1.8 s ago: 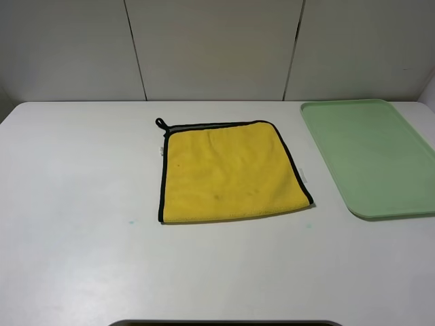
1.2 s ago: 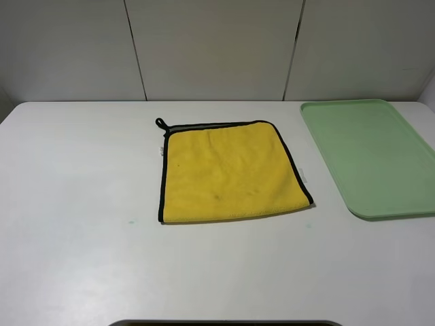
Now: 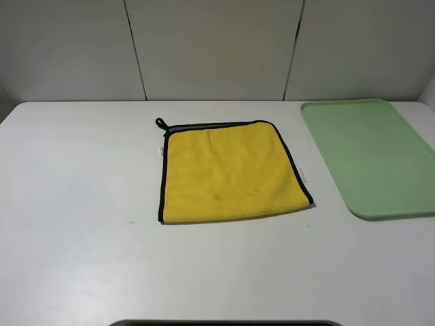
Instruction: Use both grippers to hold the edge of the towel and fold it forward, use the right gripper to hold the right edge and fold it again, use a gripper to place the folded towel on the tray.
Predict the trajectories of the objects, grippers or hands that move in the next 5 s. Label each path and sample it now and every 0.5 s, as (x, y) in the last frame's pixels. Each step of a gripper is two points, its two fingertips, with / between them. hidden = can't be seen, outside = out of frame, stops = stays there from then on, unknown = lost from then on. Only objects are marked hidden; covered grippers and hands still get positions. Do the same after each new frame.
left gripper: outside outside (63, 154)/(45, 127) (117, 201)/(108, 165) (141, 226)/(136, 188) (147, 230)/(143, 192) (152, 234)/(150, 196) (154, 236)/(153, 198) (155, 238)/(156, 200) (160, 236)/(161, 198) (170, 232)/(169, 196)
right gripper: outside outside (398, 161)/(420, 141) (350, 181)/(375, 156) (332, 187)/(352, 161) (327, 202)/(339, 172) (322, 217)/(327, 182) (313, 227)/(312, 190) (306, 235)/(300, 197) (305, 241)/(296, 201) (304, 241)/(296, 202)

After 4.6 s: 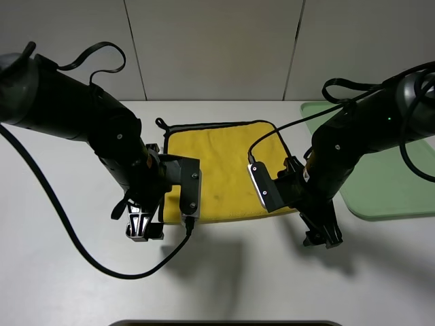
yellow towel with black trim: (231, 173) (231, 173) (231, 173) (231, 173) (231, 175) (232, 179) (232, 182) (232, 182) (234, 180) (237, 181) (239, 185)
left gripper: (162, 234)/(162, 197) (173, 231)/(172, 195) (184, 238)/(182, 200) (189, 246)/(188, 207) (189, 242)/(188, 212) (188, 234)/(188, 220) (189, 227)/(189, 223) (189, 225)/(189, 221) (189, 219)/(189, 215) (187, 210)/(187, 206) (182, 203)/(182, 199)
right gripper: (304, 241)/(296, 202) (304, 241)/(296, 202) (304, 241)/(296, 202) (304, 241)/(296, 202) (302, 237)/(295, 206) (298, 231)/(292, 212) (293, 224)/(291, 216) (293, 221)/(291, 217) (298, 214)/(297, 209) (303, 210)/(302, 205) (307, 212)/(306, 207)

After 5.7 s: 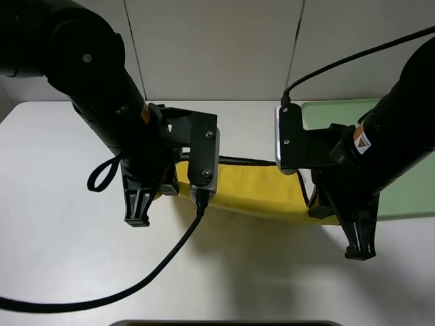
yellow towel with black trim: (241, 190) (244, 193) (243, 195) (239, 197) (233, 196) (234, 191) (235, 190) (232, 195) stops
left gripper: (176, 193)/(176, 189) (173, 191)/(174, 187) (175, 185)/(175, 181) (179, 176)/(179, 172) (183, 168)/(183, 164) (183, 161)/(183, 157) (186, 160)/(186, 156) (188, 178)/(185, 150) (183, 187)/(179, 152) (167, 170)/(157, 134) (131, 133)/(109, 98)
right gripper: (312, 215)/(311, 210) (315, 209)/(315, 204) (312, 201)/(312, 196) (305, 191)/(305, 186) (281, 168)/(282, 164) (291, 162)/(292, 158) (288, 160)/(290, 155) (282, 171)/(295, 148) (279, 174)/(298, 147) (287, 168)/(311, 143) (298, 166)/(325, 141)

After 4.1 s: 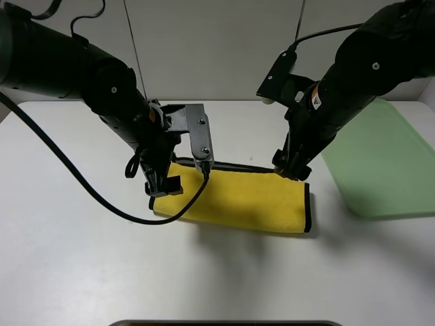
left gripper: (181, 189)/(177, 153) (163, 164)/(150, 128) (116, 119)/(90, 85) outside outside outside outside outside outside outside outside
right gripper: (278, 173)/(299, 147) (290, 166)/(315, 141) (300, 167)/(327, 142) (302, 170)/(331, 144) (299, 171)/(330, 145) (295, 170)/(328, 145) (291, 168)/(326, 144) (283, 168)/(325, 146) (277, 158)/(334, 145) (265, 172)/(322, 166) (260, 195)/(313, 190)

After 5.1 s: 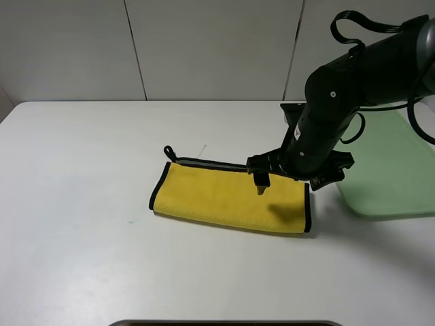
yellow towel with black trim: (232, 197) (232, 197) (232, 197) (231, 197) (231, 197) (231, 197) (237, 192) (246, 169) (263, 149) (267, 150) (256, 150)
right gripper: (260, 194)/(314, 189) (268, 195)/(321, 190) (272, 202)/(322, 196) (270, 209)/(317, 204) (272, 210)/(304, 204) (276, 208)/(288, 205) (282, 189)/(288, 186) (284, 149)/(289, 145) (295, 124)/(300, 121) (294, 127)/(299, 123) (280, 128)/(285, 125)

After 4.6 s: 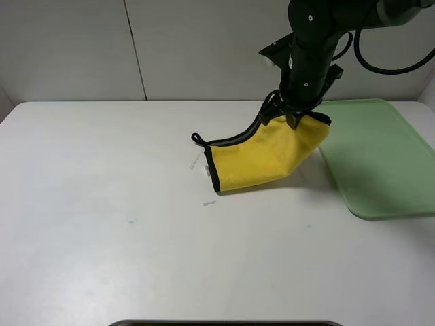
yellow towel with black trim: (266, 151) (254, 150) (241, 150) (265, 147) (290, 148) (290, 150) (281, 151) (268, 150) (256, 149) (252, 151) (250, 154)
right gripper: (293, 128)/(298, 125) (277, 128)/(282, 125) (260, 128)/(265, 125) (290, 123)/(295, 121) (315, 125)/(320, 122) (309, 129)/(313, 127) (293, 131)/(300, 128) (273, 128)/(291, 124) (253, 124)/(283, 120) (250, 125)/(284, 115) (251, 127)/(287, 109)

